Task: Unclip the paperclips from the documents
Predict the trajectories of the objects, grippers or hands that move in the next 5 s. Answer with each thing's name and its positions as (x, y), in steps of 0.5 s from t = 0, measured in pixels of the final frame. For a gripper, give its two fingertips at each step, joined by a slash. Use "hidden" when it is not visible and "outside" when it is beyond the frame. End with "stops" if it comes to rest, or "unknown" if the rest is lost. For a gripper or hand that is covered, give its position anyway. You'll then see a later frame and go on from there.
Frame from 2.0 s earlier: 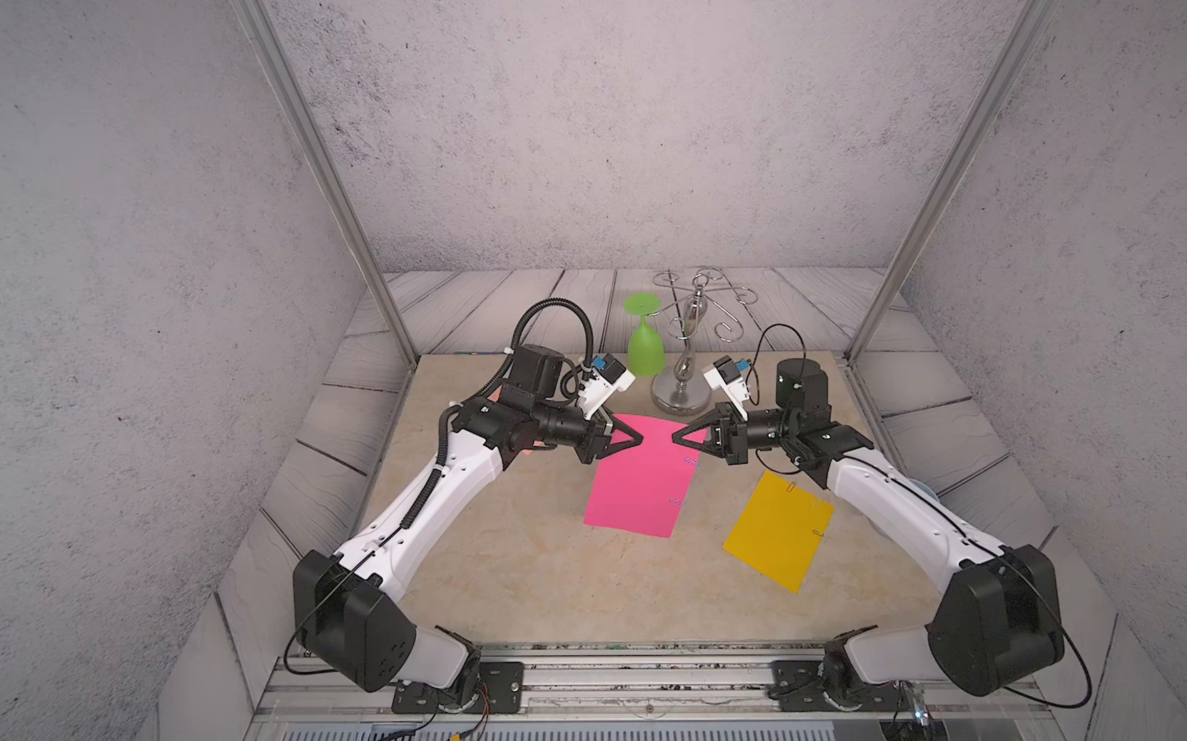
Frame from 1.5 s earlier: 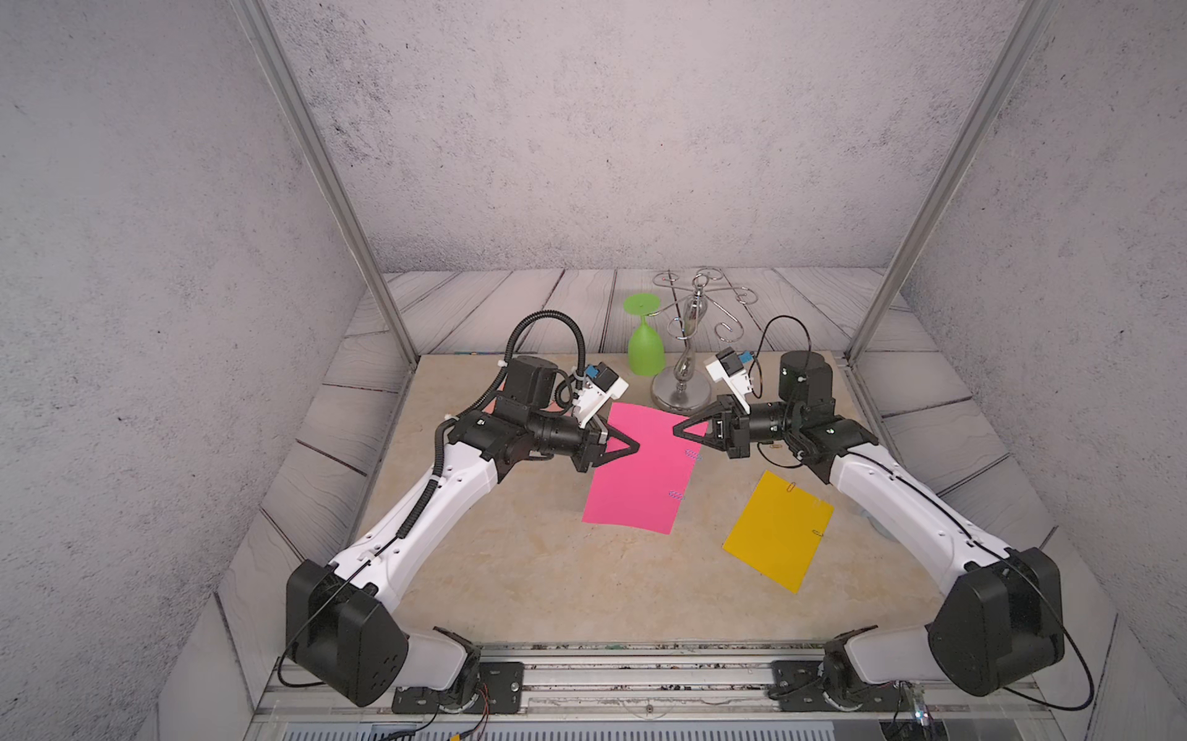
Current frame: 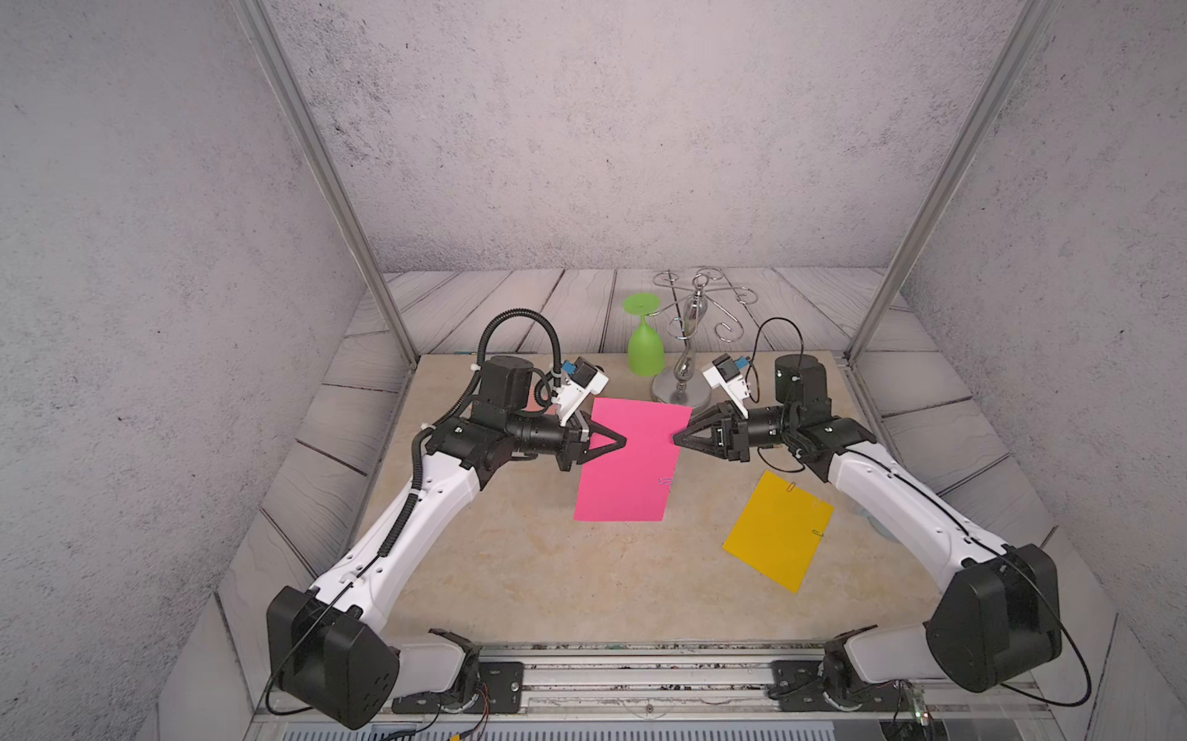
pink paper sheet: (631, 459) (631, 459) (628, 461) (626, 460) (623, 459) (623, 463) (618, 459) (618, 459) (612, 456) stops
blue paperclip: (673, 441) (673, 441) (671, 441) (668, 440) (668, 439) (668, 439) (666, 439) (666, 439) (668, 439) (718, 440) (761, 443)
teal paperclip: (664, 480) (662, 480) (662, 481) (661, 479) (658, 478) (660, 484) (653, 476) (653, 476) (649, 471) stops
robot's right gripper: (674, 439)/(673, 435) (673, 439)/(672, 437) (672, 439)/(672, 438) (671, 439)/(670, 438) (671, 438)/(670, 436) (670, 437)/(670, 436) (671, 438)/(670, 438) (671, 439)/(671, 438) (673, 441)/(673, 441) (703, 422)/(704, 422) (765, 441)/(765, 441)

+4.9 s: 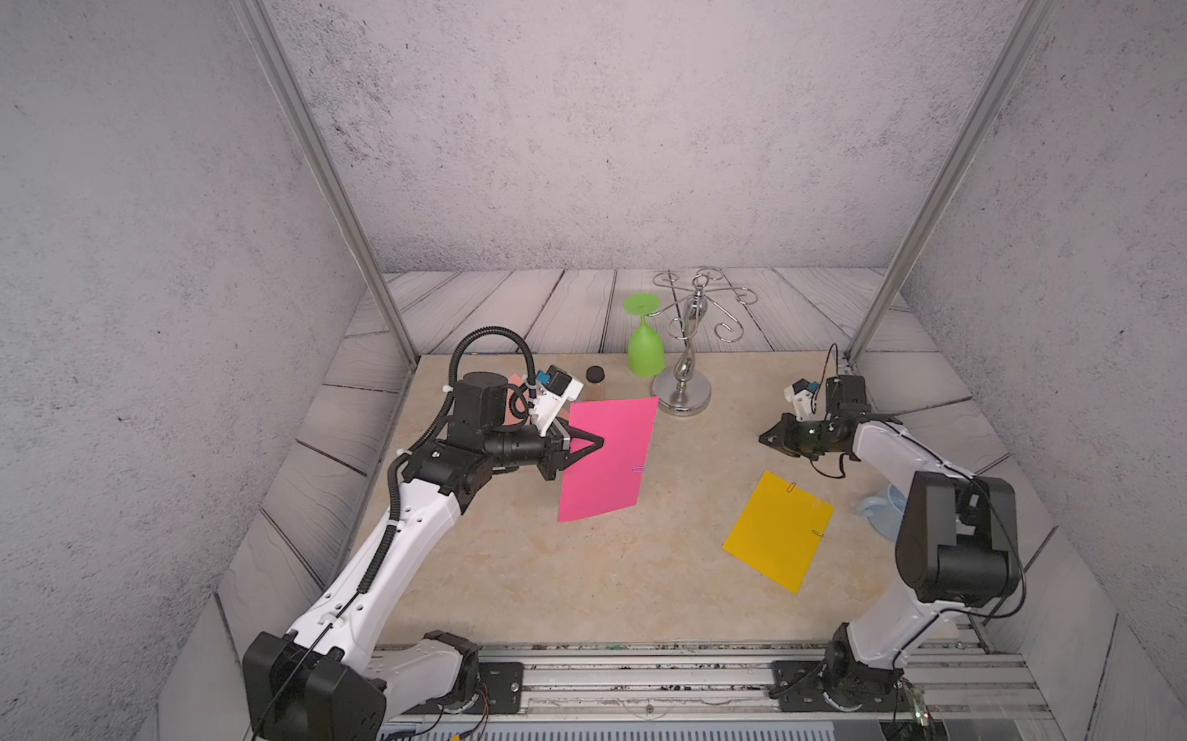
pink paper sheet: (606, 458) (606, 458) (606, 458) (617, 454) (628, 451) (639, 452) (645, 455) (646, 450) (647, 442) (647, 436) (647, 431)
teal paperclip: (640, 469) (640, 469) (640, 469) (651, 468) (662, 467) (673, 471) (678, 478) (680, 474) (682, 468) (682, 462) (681, 457)
robot's left gripper: (601, 440)/(602, 440) (601, 439)/(602, 440) (601, 439)/(602, 439) (607, 436)/(607, 436) (622, 432)/(623, 432) (638, 436)/(638, 436) stops
robot's right gripper: (759, 439)/(759, 439) (774, 446)/(774, 447) (771, 450)/(782, 456) (729, 438)/(750, 443) (690, 446)/(701, 432) (666, 447)/(667, 434) (665, 441)/(665, 440) (665, 438)/(665, 438) (668, 425)/(668, 425) stops

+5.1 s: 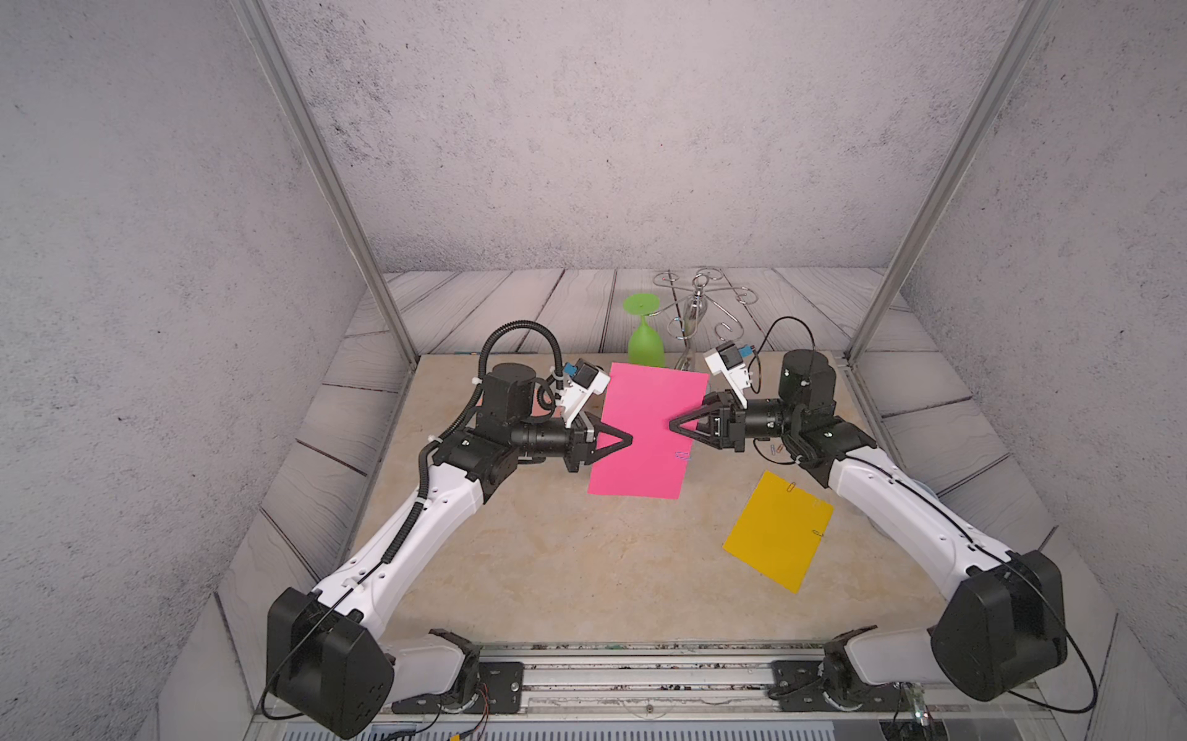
pink paper sheet: (647, 430) (644, 428) (638, 426) (638, 428) (636, 430) (631, 425) (623, 421) (623, 422) (621, 425) stops
teal paperclip: (681, 456) (673, 452) (670, 452) (670, 450) (668, 450) (666, 449) (668, 446) (710, 421) (746, 430) (759, 435) (760, 439)
robot's left gripper: (631, 438)/(631, 438) (629, 436)/(630, 436) (623, 435)/(624, 435) (621, 434)/(621, 434) (618, 434)/(618, 434) (615, 432)/(615, 433) (610, 429)/(610, 429) stops
robot's right gripper: (671, 424)/(670, 417) (672, 450)/(669, 441) (671, 452)/(670, 448) (670, 448)/(670, 448) (669, 448)/(669, 448) (669, 448)/(669, 448) (672, 448)/(672, 447) (714, 421)/(714, 421) (757, 429)/(758, 430) (761, 432)/(761, 432) (764, 441)/(764, 442)

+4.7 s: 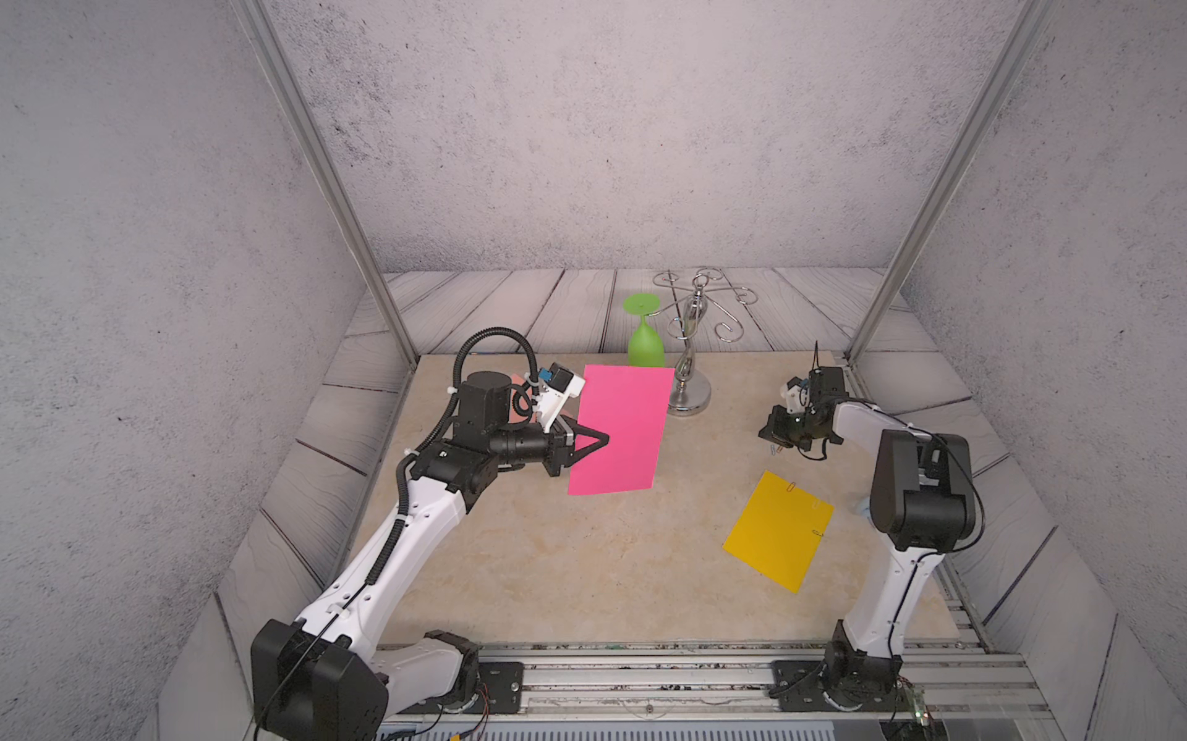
pink paper sheet: (619, 430) (619, 432) (617, 434) (609, 451) (597, 489) (582, 529) (571, 547) stops
yellow paper sheet: (779, 532) (779, 532) (779, 532) (779, 532) (779, 532) (779, 532) (779, 532) (779, 532) (779, 532) (777, 532) (754, 535)
robot's left gripper: (607, 437)/(607, 437) (606, 438)/(607, 439) (605, 441)/(606, 441) (602, 456)/(602, 456) (590, 493)/(590, 493) (568, 531)/(569, 531) (547, 550)/(554, 548) (524, 553)/(553, 547) (528, 523)/(560, 519) (578, 497)/(606, 496) (585, 493)/(613, 493)
robot's right gripper: (761, 434)/(761, 434) (765, 445)/(766, 445) (765, 445)/(774, 450) (758, 446)/(777, 456) (752, 430)/(775, 445) (745, 432)/(769, 448) (741, 439)/(765, 455) (740, 441)/(765, 456) (745, 471)/(779, 486) (741, 498)/(779, 507) (709, 516)/(745, 517)

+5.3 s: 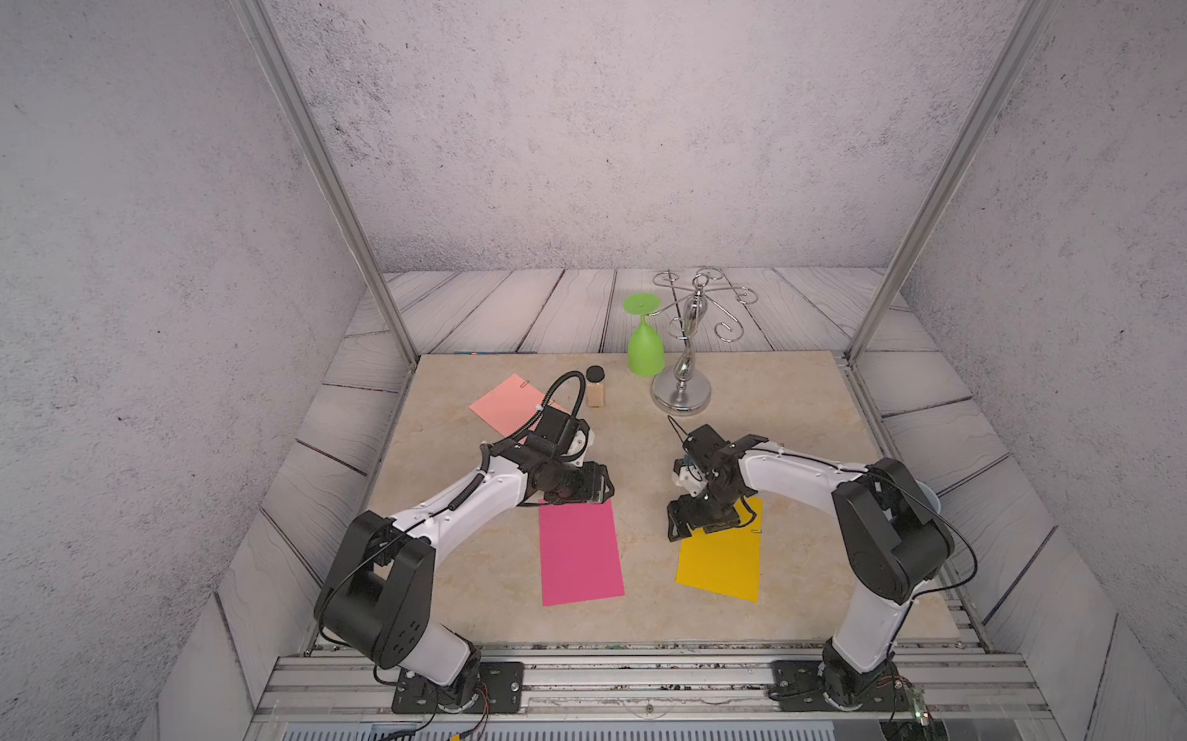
yellow paper sheet: (721, 541) (710, 545) (704, 544) (689, 542) (681, 541) (682, 541) (683, 541) (681, 541) (681, 538) (680, 534) (678, 528)
robot's left gripper: (587, 493)/(613, 492) (597, 494)/(620, 493) (626, 506)/(647, 506) (630, 512)/(651, 512) (629, 523)/(649, 522) (634, 524)/(647, 524) (638, 524)/(647, 525) (640, 524)/(648, 524) stops
robot's right gripper: (672, 538)/(705, 532) (676, 519)/(711, 514) (717, 534)/(752, 541) (695, 522)/(726, 531) (691, 528)/(722, 536) (696, 539)/(721, 545) (700, 540)/(720, 544) (700, 540)/(718, 544) (699, 539)/(716, 543) (694, 537)/(713, 542) (677, 529)/(703, 536)

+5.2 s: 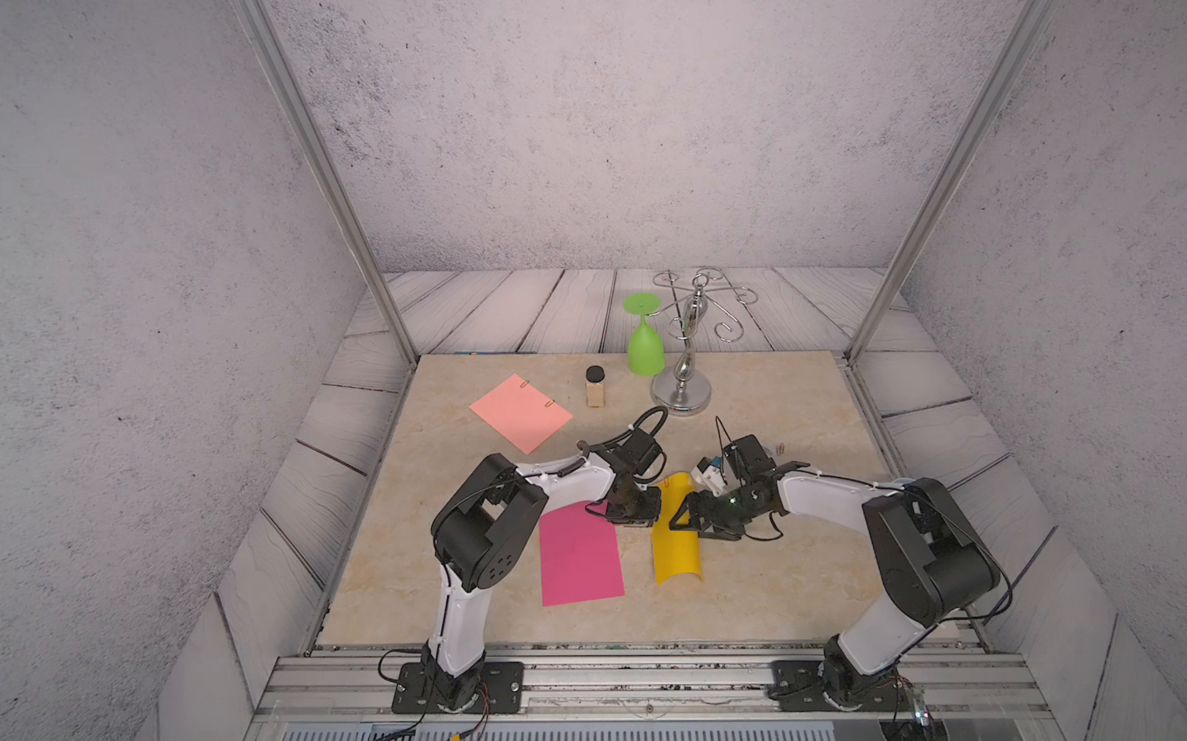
yellow paper sheet: (677, 526) (677, 526) (681, 526) (688, 503) (682, 489) (675, 486) (672, 488) (667, 492) (663, 485) (657, 474) (648, 488)
robot's left gripper: (649, 525)/(653, 525) (650, 525)/(653, 525) (648, 525)/(652, 525) (626, 484)/(647, 482) (644, 466)/(663, 461) (657, 457)/(672, 452) (661, 451)/(669, 449) (665, 447)/(669, 446) (665, 448)/(666, 448) (666, 442)/(667, 443) (662, 459)/(662, 459)
robot's right gripper: (672, 528)/(698, 536) (669, 529)/(692, 535) (677, 533)/(690, 536) (689, 505)/(698, 510) (683, 483)/(689, 488) (674, 485)/(679, 490) (673, 491)/(678, 495) (667, 497)/(672, 501) (665, 494)/(673, 500) (690, 470)/(713, 471) (695, 456)/(713, 447)

